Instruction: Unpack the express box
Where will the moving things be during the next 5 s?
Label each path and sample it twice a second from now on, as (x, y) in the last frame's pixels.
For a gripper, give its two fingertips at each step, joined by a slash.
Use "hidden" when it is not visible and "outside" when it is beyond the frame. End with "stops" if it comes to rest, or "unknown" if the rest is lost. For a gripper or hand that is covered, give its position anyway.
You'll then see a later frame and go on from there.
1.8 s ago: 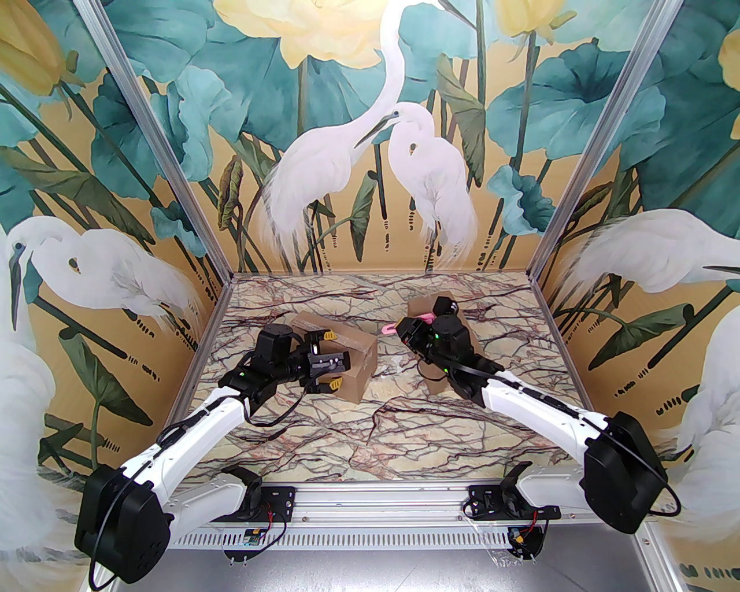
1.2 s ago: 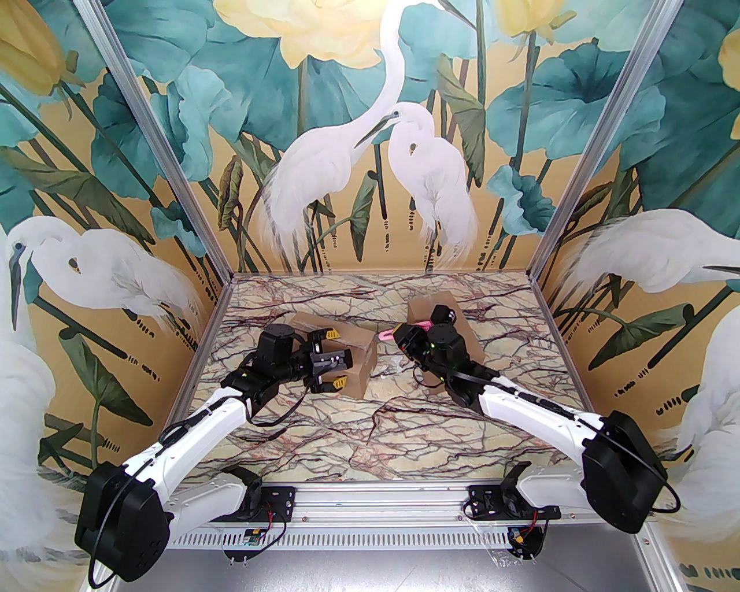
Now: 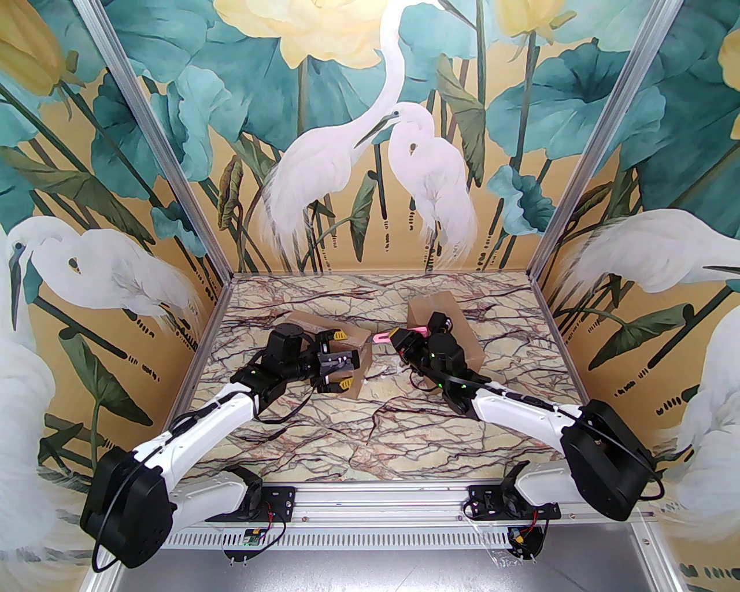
brown cardboard box: (328, 353) (328, 352) (325, 350) (327, 346) (329, 342) (335, 338) (341, 333) stops
pink utility knife: (401, 335) (401, 335) (396, 336) (390, 338) (392, 342) (411, 339) (430, 337) (408, 355) (377, 378) stops
left gripper: (346, 335)/(351, 382) (341, 332)/(348, 379) (339, 332)/(346, 377) (341, 327)/(349, 372) (336, 321)/(349, 365) (321, 320)/(343, 360) (306, 319)/(337, 355) (295, 311)/(332, 343) (284, 301)/(328, 330) (295, 283)/(326, 294) (322, 306)/(328, 309)
right gripper: (391, 338)/(394, 332) (390, 338)/(394, 332) (386, 338)/(390, 333) (381, 342)/(385, 336) (384, 346)/(387, 341) (401, 344)/(405, 338) (419, 342)/(422, 336) (400, 359)/(402, 353) (373, 382)/(373, 376) (377, 379)/(363, 357) (342, 334)/(340, 327)

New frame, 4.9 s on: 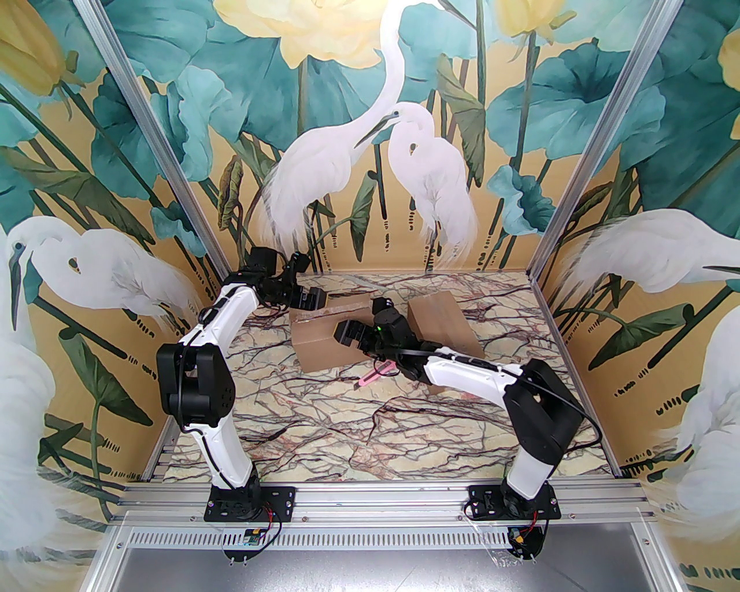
brown cardboard box: (335, 332) (342, 332) (343, 329) (339, 327) (333, 326) (330, 323) (329, 316) (328, 309) (325, 306) (328, 306) (320, 303)
left gripper: (320, 303)/(327, 305) (328, 319)/(333, 323) (338, 329)/(343, 331) (331, 323)/(335, 326) (308, 311)/(313, 313) (297, 310)/(303, 310) (299, 313)/(305, 313) (301, 316)/(307, 316) (300, 321)/(306, 321) stops
right gripper: (340, 339)/(338, 331) (349, 317)/(349, 310) (351, 319)/(351, 312) (348, 319)/(348, 312) (345, 319)/(345, 312) (336, 312)/(336, 305) (328, 310)/(327, 304) (326, 312)/(325, 305) (347, 314)/(347, 307) (354, 313)/(354, 306) (341, 306)/(342, 297)

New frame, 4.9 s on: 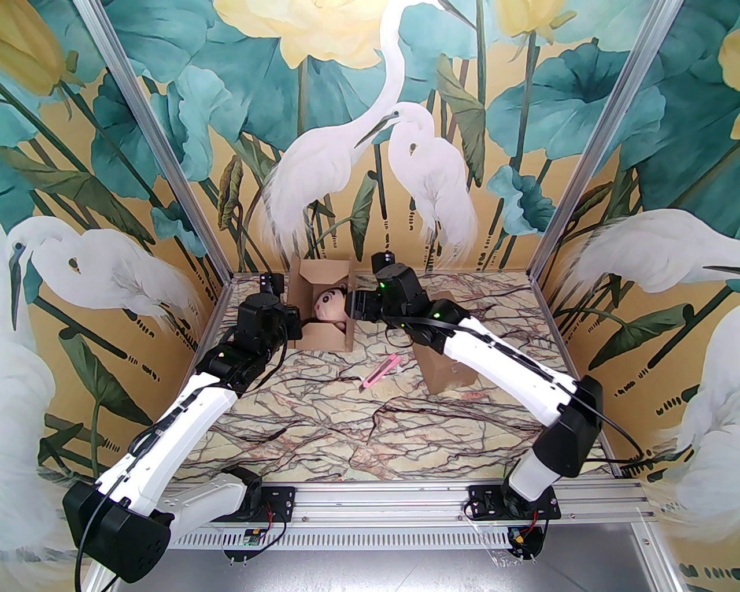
brown cardboard box: (320, 304) (319, 299) (328, 299) (338, 305) (346, 309) (346, 311) (345, 313) (333, 317) (303, 315) (289, 315) (285, 318)
plush doll with striped shirt: (330, 311) (327, 308) (330, 306) (338, 311) (343, 313) (340, 314) (337, 312) (338, 293) (349, 263) (344, 316) (339, 326)
left gripper: (296, 324)/(302, 324) (299, 320)/(305, 320) (299, 321)/(305, 321) (305, 316)/(312, 316) (313, 321)/(319, 321) (309, 320)/(315, 320) (306, 318)/(312, 318) (301, 316)/(306, 316) (275, 314)/(280, 314) (259, 307)/(264, 307) (261, 300)/(267, 300)
right gripper: (348, 308)/(348, 301) (314, 301)/(316, 284) (318, 310)/(321, 291) (325, 320)/(330, 303) (331, 324)/(336, 310) (336, 325)/(342, 311) (340, 322)/(347, 309) (344, 294)/(356, 286) (357, 261)/(369, 253) (345, 310)/(349, 299) (333, 317)/(335, 305)

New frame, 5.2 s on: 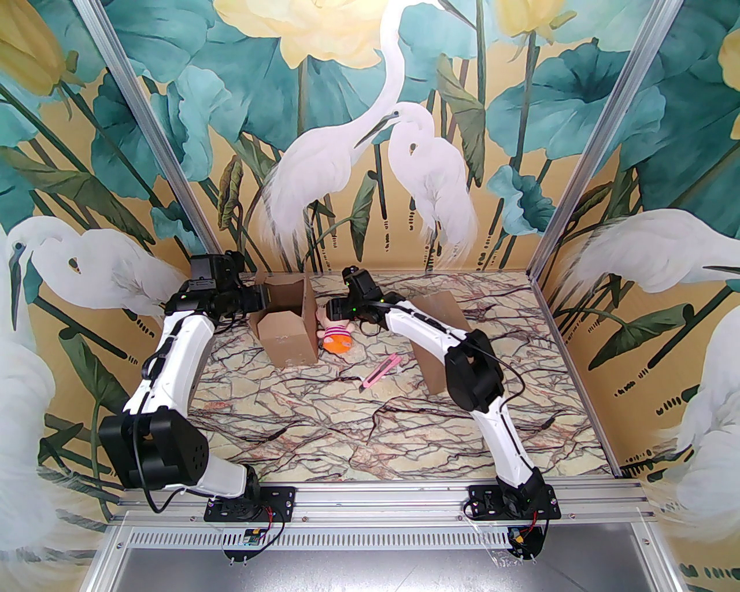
pink utility knife: (380, 372) (380, 372) (380, 372) (380, 372) (379, 371) (377, 370) (376, 368) (380, 351) (392, 331) (405, 333) (417, 334)
left gripper: (264, 297)/(269, 297) (300, 312)/(309, 318) (360, 351)/(373, 364) (371, 365)/(385, 380) (372, 367)/(384, 380) (373, 370)/(383, 379) (373, 369)/(379, 375) (373, 356)/(380, 361) (378, 341)/(388, 348) (382, 340)/(397, 355) (385, 340)/(406, 361)
right gripper: (328, 316)/(331, 303) (384, 310)/(385, 300) (427, 341)/(429, 332) (437, 353)/(438, 344) (435, 355)/(437, 345) (434, 356)/(436, 347) (436, 358)/(438, 349) (421, 356)/(425, 345) (403, 346)/(407, 332) (406, 342)/(411, 331) (409, 338)/(414, 330)

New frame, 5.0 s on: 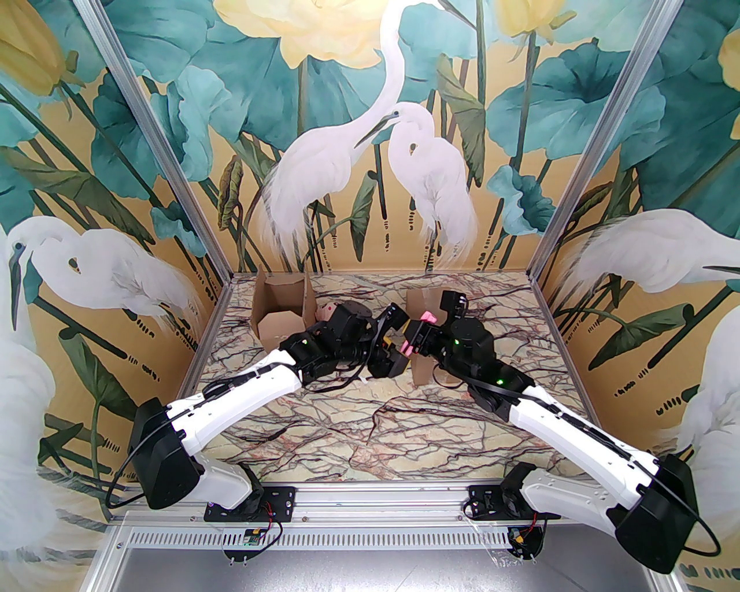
brown cardboard box: (435, 336) (435, 336) (435, 336) (435, 336) (435, 336) (435, 336) (435, 336) (431, 340) (423, 347) (414, 363) (413, 364)
pink utility knife: (417, 334) (417, 332) (417, 331) (424, 333) (441, 334) (502, 338) (504, 324) (478, 315) (454, 318) (452, 322) (438, 295)
left gripper: (385, 340)/(406, 361) (389, 339)/(409, 360) (394, 336)/(412, 357) (399, 339)/(415, 357) (405, 336)/(420, 354) (416, 281)/(421, 286) (415, 288)/(419, 292) (408, 308)/(411, 312) (406, 327)/(408, 332) (396, 339)/(398, 345) (389, 319)/(390, 326)
right gripper: (409, 338)/(414, 330) (408, 339)/(413, 332) (408, 342)/(413, 335) (414, 344)/(418, 337) (425, 342)/(430, 334) (482, 346)/(488, 339) (488, 326)/(494, 320) (466, 318)/(472, 313) (447, 321)/(451, 316) (444, 325)/(449, 320) (427, 295)/(434, 290)

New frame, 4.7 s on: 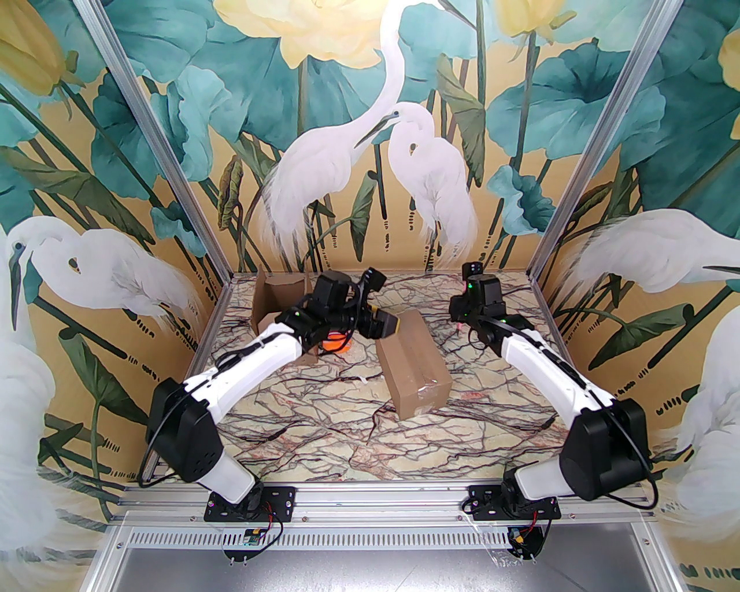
brown cardboard box: (413, 364) (413, 364) (413, 364) (413, 364) (413, 364) (407, 369) (399, 373) (403, 377) (407, 380) stops
pink utility knife: (464, 306) (421, 288) (400, 297) (398, 302) (398, 303) (400, 308) (400, 310) (397, 310) (394, 310) (391, 310) (393, 320)
left gripper: (395, 321)/(397, 328) (385, 318)/(385, 324) (385, 318)/(385, 324) (385, 318)/(385, 324) (385, 318)/(385, 324) (385, 318)/(385, 324) (382, 321)/(382, 327) (382, 326)/(382, 331) (382, 330)/(382, 336) stops
right gripper: (454, 310)/(460, 305) (409, 286)/(416, 280) (388, 289)/(395, 286) (388, 293)/(395, 289) (388, 294)/(395, 290) (392, 298)/(399, 295) (392, 301)/(399, 297) (388, 301)/(395, 298) (385, 302)/(392, 299) (382, 303)/(388, 299) (384, 312)/(391, 309)

